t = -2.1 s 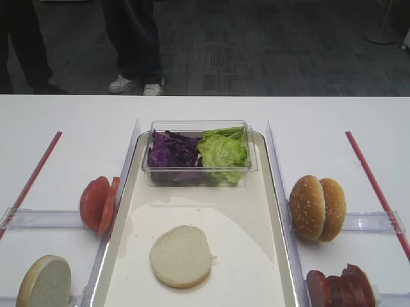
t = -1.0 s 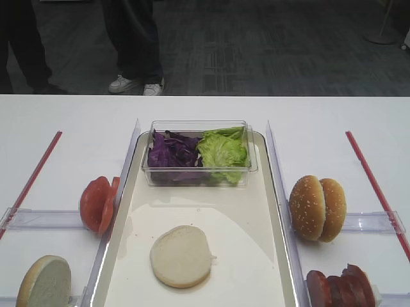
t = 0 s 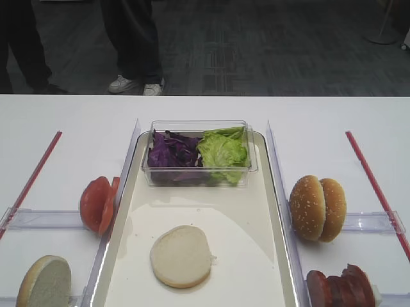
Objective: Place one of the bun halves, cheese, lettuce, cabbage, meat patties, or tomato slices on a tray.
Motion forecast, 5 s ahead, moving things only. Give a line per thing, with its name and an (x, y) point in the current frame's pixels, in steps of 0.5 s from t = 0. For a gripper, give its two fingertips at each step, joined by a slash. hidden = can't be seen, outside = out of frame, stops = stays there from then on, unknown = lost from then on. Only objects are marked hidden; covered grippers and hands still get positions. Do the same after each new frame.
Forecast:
robot's right gripper: outside outside (327, 67)/(363, 69) (263, 73)/(296, 73) (236, 81)/(266, 81) (222, 93)/(249, 93) (206, 109)/(232, 109) (205, 124)/(227, 123) (210, 141)/(231, 139) (211, 144)/(230, 141) (213, 154)/(232, 151)

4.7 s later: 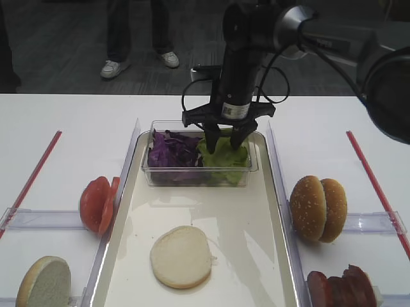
green lettuce leaf: (223, 149) (224, 150) (225, 151) (224, 147) (222, 139) (220, 132) (219, 126) (216, 127) (186, 132) (189, 189) (185, 235)
robot's right gripper: (212, 151)/(232, 148) (215, 154)/(230, 152) (220, 156)/(226, 155) (221, 151)/(225, 150) (219, 142)/(224, 142) (216, 127)/(221, 126) (215, 123)/(218, 123) (215, 125)/(218, 125) (182, 127)/(185, 126) (189, 179)/(192, 178) (180, 228)/(183, 227)

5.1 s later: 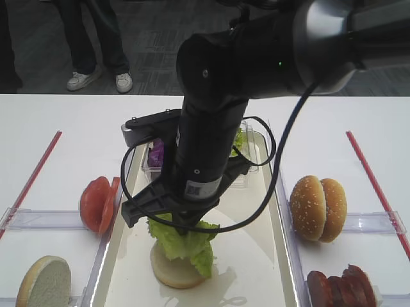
green lettuce leaf: (184, 241) (183, 250) (183, 258) (185, 260) (187, 258) (185, 255) stops
robot's right gripper: (178, 231)/(181, 229) (180, 237)/(183, 236) (178, 252)/(181, 250) (160, 263)/(186, 248) (151, 265)/(185, 246) (140, 253)/(176, 233) (131, 219)/(169, 203) (173, 167)/(206, 160) (253, 114)/(283, 112) (325, 93)/(358, 91) (396, 111)/outside

